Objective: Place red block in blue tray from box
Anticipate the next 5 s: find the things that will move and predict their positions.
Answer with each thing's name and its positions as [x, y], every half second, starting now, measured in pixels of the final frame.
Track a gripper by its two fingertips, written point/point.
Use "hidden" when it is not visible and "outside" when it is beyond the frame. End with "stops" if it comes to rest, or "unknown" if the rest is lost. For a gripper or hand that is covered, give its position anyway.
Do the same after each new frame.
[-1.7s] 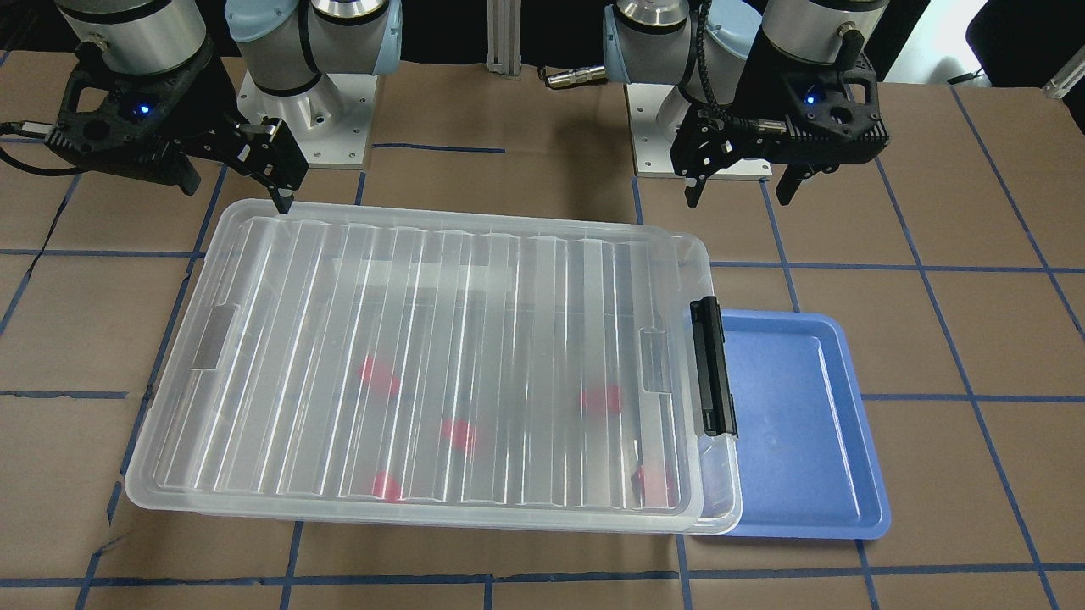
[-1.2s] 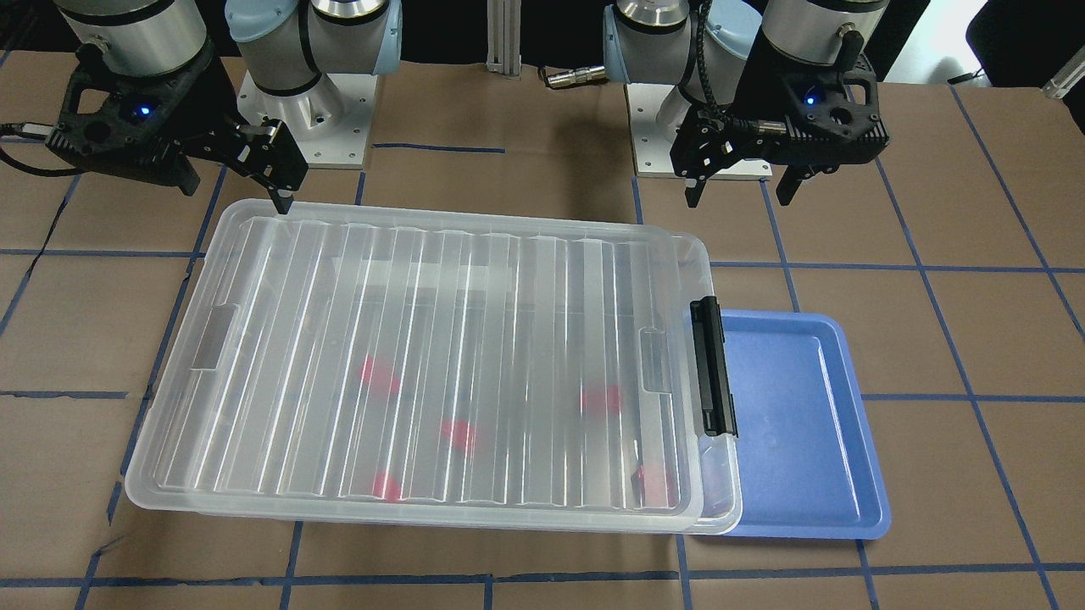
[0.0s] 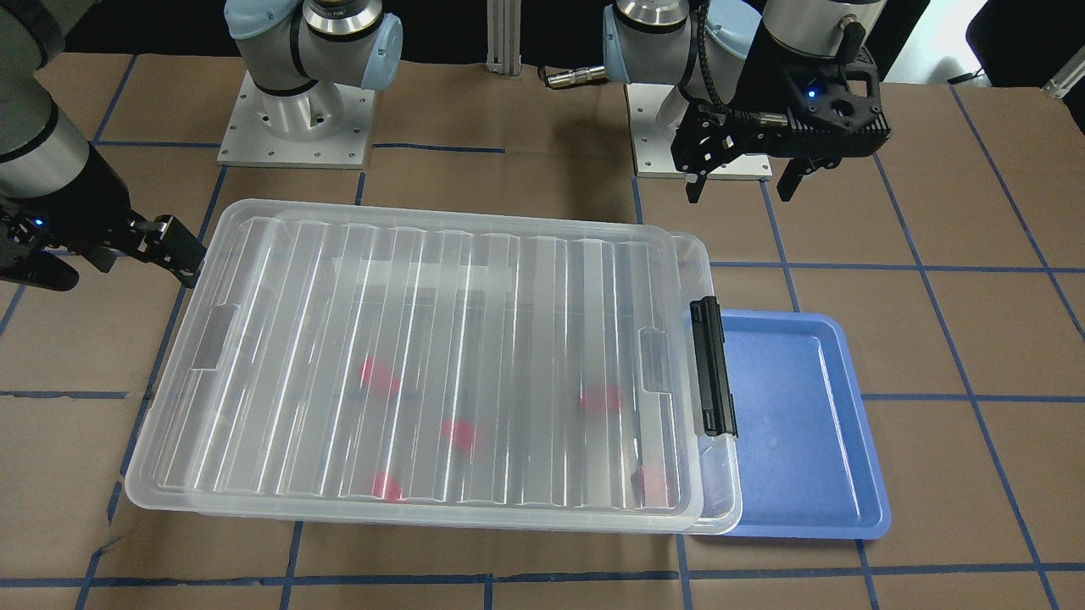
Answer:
clear plastic box lid: [431, 361] [431, 361] [431, 361] [428, 361] [419, 359] [389, 359] [359, 359] [330, 357] [305, 355] [282, 352] [264, 351]
robot's left gripper: [778, 197]/[694, 198] [776, 199]/[693, 200] [778, 199]/[694, 200] [776, 199]/[693, 200] [778, 204]/[693, 201] [779, 217]/[695, 192] [788, 242]/[717, 195] [781, 249]/[729, 191] [756, 278]/[725, 213] [675, 314]/[662, 246] [634, 348]/[628, 280]
robot's right gripper: [194, 277]/[116, 263] [212, 293]/[139, 283] [217, 297]/[144, 291] [207, 297]/[133, 291] [191, 300]/[118, 291] [169, 301]/[96, 292] [148, 301]/[72, 292] [116, 295]/[40, 287] [88, 288]/[12, 281] [68, 283]/outside [52, 279]/outside

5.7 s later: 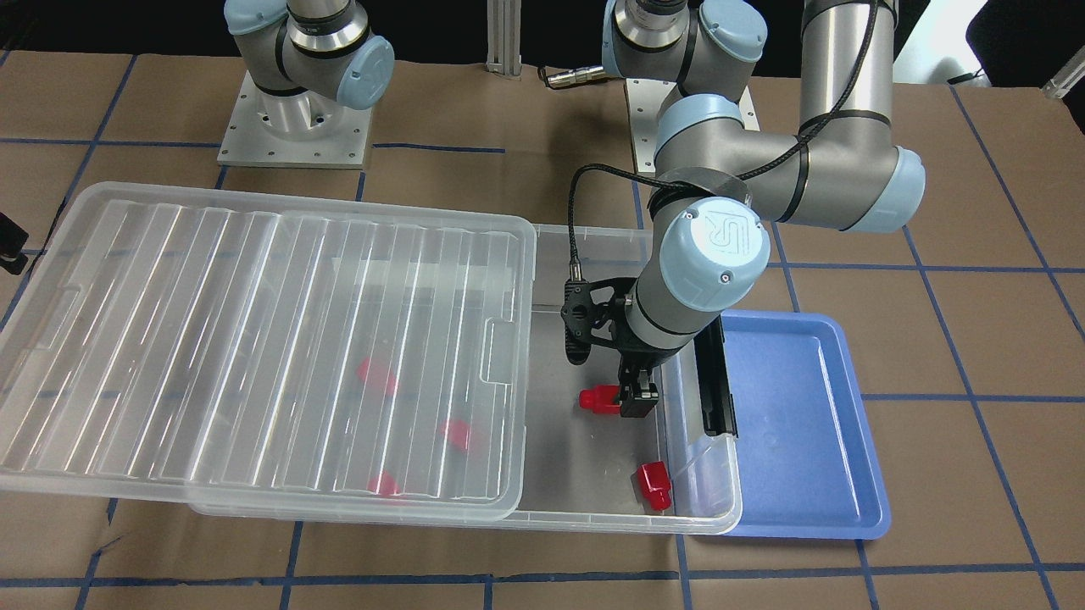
red block: [602, 400] [602, 400] [601, 402] [599, 405] [619, 387] [652, 357] [684, 327] [719, 333] [756, 363] [782, 386] [776, 390]
robot's left gripper: [619, 395]/[616, 329] [615, 416]/[612, 354] [610, 430]/[607, 372] [606, 421]/[604, 394] [610, 418]/[609, 395] [621, 393]/[619, 369] [666, 345]/[661, 319] [767, 333]/[760, 307] [804, 377]/[799, 352] [779, 405]/[775, 382] [774, 405]/[770, 384]
robot's right gripper: [20, 266]/outside [97, 245]/[5, 225] [220, 229]/[129, 211] [266, 220]/[177, 204] [283, 215]/[195, 202] [286, 213]/[199, 199] [291, 196]/[205, 183] [287, 198]/[202, 185] [189, 217]/[102, 202] [56, 238]/outside [1, 268]/outside

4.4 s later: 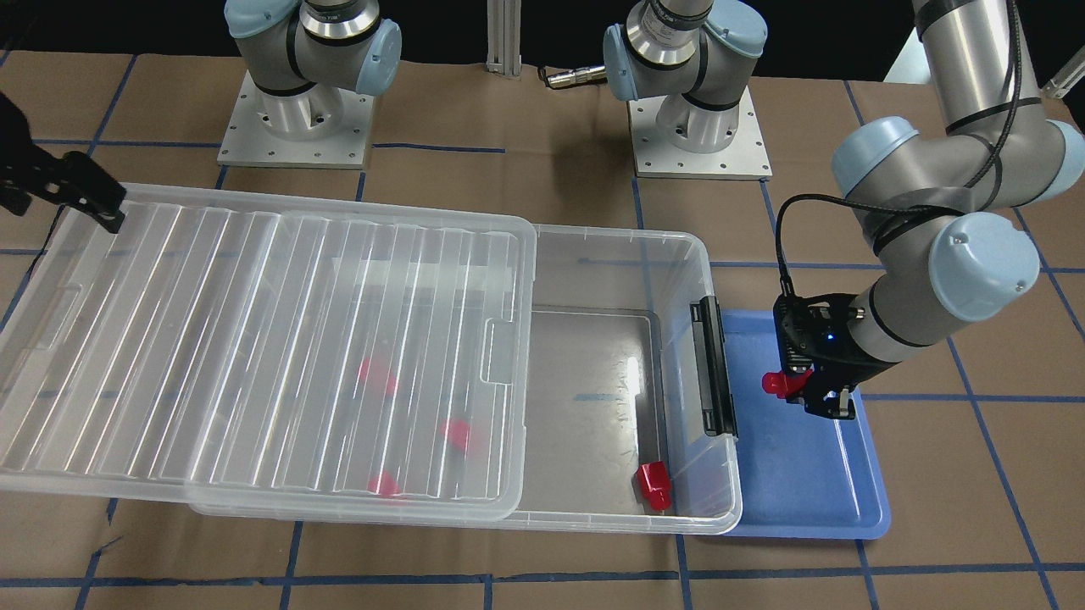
clear plastic box lid: [261, 351] [261, 351] [261, 351] [261, 351] [264, 352] [273, 352] [299, 352] [330, 355] [362, 357] [389, 358] [407, 358]
robot's left gripper: [785, 402]/[782, 378] [772, 406]/[768, 384] [774, 407]/[769, 382] [788, 414]/[774, 361] [803, 375]/[781, 315] [798, 307]/[765, 240] [769, 260]/[725, 193] [733, 239]/[667, 189] [718, 225]/[634, 204] [733, 217]/[647, 211] [758, 215]/[672, 213]
robot's right gripper: [85, 230]/outside [7, 263]/outside [8, 271]/outside [16, 269]/outside [34, 271]/outside [49, 271]/outside [82, 270]/[17, 259] [111, 273]/[44, 266] [139, 275]/[71, 269] [166, 273]/[98, 269] [189, 273]/[121, 269]

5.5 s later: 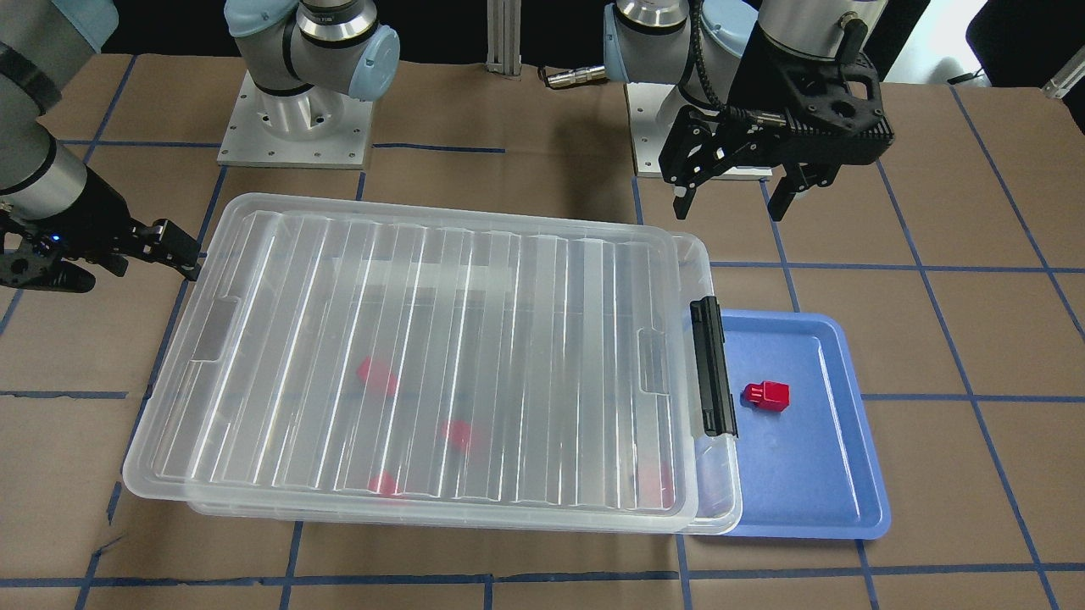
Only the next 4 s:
robot's right gripper: [198, 273]/[131, 269] [207, 274]/[140, 269] [216, 273]/[151, 270] [198, 274]/[130, 270] [196, 258]/[120, 251] [270, 233]/[186, 221] [301, 201]/[218, 190] [289, 197]/[204, 183] [288, 198]/[203, 184]

